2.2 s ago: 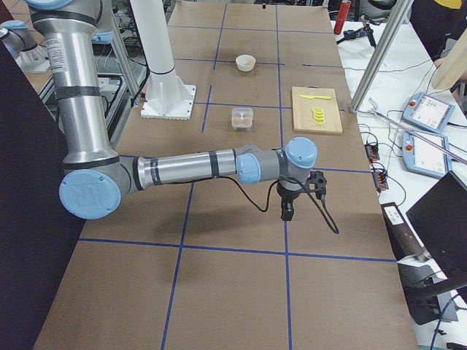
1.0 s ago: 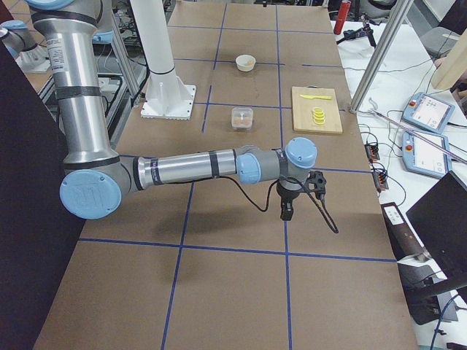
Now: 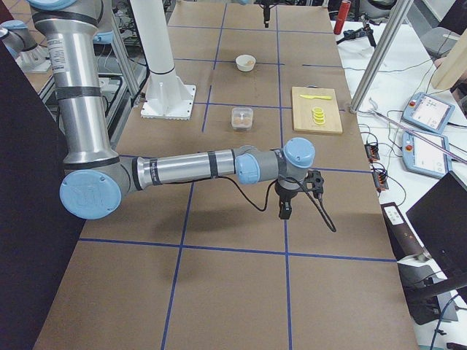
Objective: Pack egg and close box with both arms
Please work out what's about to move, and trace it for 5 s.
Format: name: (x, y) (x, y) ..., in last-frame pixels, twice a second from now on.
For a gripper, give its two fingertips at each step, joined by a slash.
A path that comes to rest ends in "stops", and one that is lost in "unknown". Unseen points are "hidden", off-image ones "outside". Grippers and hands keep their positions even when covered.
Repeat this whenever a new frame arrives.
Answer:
robot's left gripper: (264, 26)/(266, 29) (258, 43)/(265, 47) (249, 55)/(260, 58) (243, 60)/(255, 63) (242, 62)/(252, 64) stops

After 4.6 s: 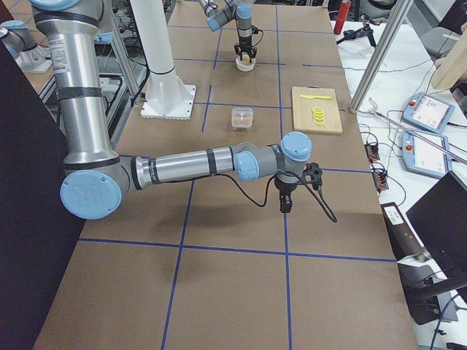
brown egg: (246, 60) (246, 59) (247, 59) (246, 59) (246, 58) (247, 59) (249, 60) (251, 62) (245, 75) (240, 88) (234, 100)
robot's left gripper: (241, 61)/(250, 63) (241, 61)/(250, 63) (241, 60)/(251, 63) (241, 60)/(251, 63) (241, 61)/(251, 63) (241, 60)/(250, 62) (243, 57)/(252, 59) (247, 63)/(256, 65) (243, 73)/(251, 76) (236, 90)/(241, 94) (230, 101)/(234, 105)

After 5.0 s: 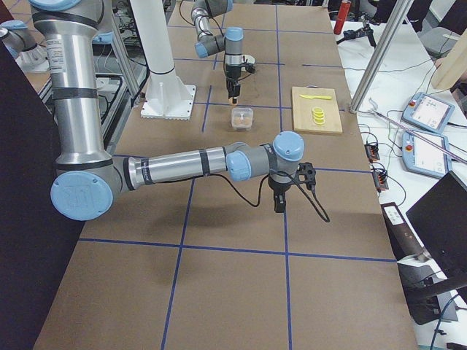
brown egg: (234, 100) (236, 103) (237, 106) (239, 109) (239, 110) (239, 111) (239, 113) (239, 114) (239, 114) (239, 114) hidden
robot's left gripper: (231, 101)/(234, 104) (231, 105)/(234, 109) (235, 106)/(238, 110) (236, 108)/(239, 112) (237, 109)/(239, 112) (237, 110)/(239, 113) (236, 107)/(240, 112) (240, 101)/(243, 105) (253, 73)/(255, 78) (271, 46)/(271, 52) (281, 20)/(278, 28)
robot's right gripper: (274, 187)/(277, 209) (274, 187)/(277, 209) (274, 187)/(277, 210) (274, 188)/(277, 210) (274, 188)/(277, 210) (274, 189)/(277, 211) (274, 189)/(277, 211) (275, 185)/(278, 207) (274, 164)/(275, 184) (267, 144)/(267, 162) (253, 138)/(252, 144)

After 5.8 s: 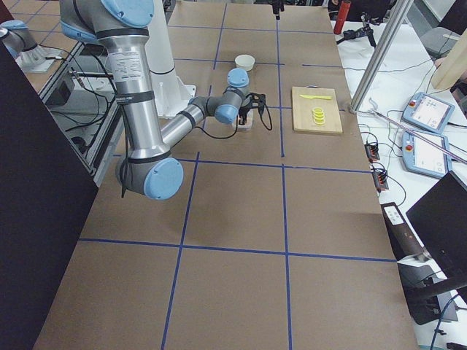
robot's left gripper: (282, 12)/(277, 20) (282, 12)/(278, 20) (283, 7)/(279, 15) outside/(278, 2) outside outside outside outside outside outside/(260, 1) outside/(267, 0)
robot's right gripper: (245, 122)/(245, 122) (242, 105)/(242, 105) (254, 109)/(254, 109) (267, 134)/(267, 134) (273, 173)/(273, 175) (268, 190)/(270, 208) (264, 193)/(266, 216) (264, 194)/(265, 218) (264, 196)/(265, 220) (264, 196)/(265, 220) (263, 201)/(264, 224)

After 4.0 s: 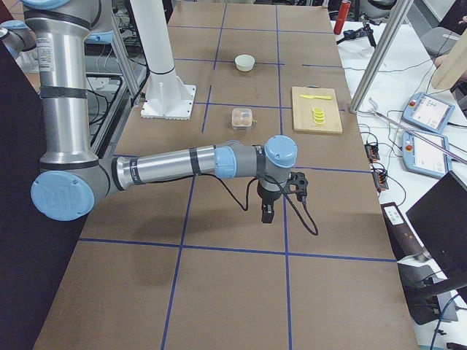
robot's left gripper: outside outside/(260, 1) outside/(267, 0) outside outside stops
robot's right gripper: (264, 196)/(265, 220) (264, 196)/(265, 220) (263, 201)/(263, 225) (262, 211)/(261, 235) (262, 211)/(260, 236) (264, 209)/(262, 234) (265, 205)/(263, 230) (267, 201)/(266, 226) (269, 199)/(269, 224) stops

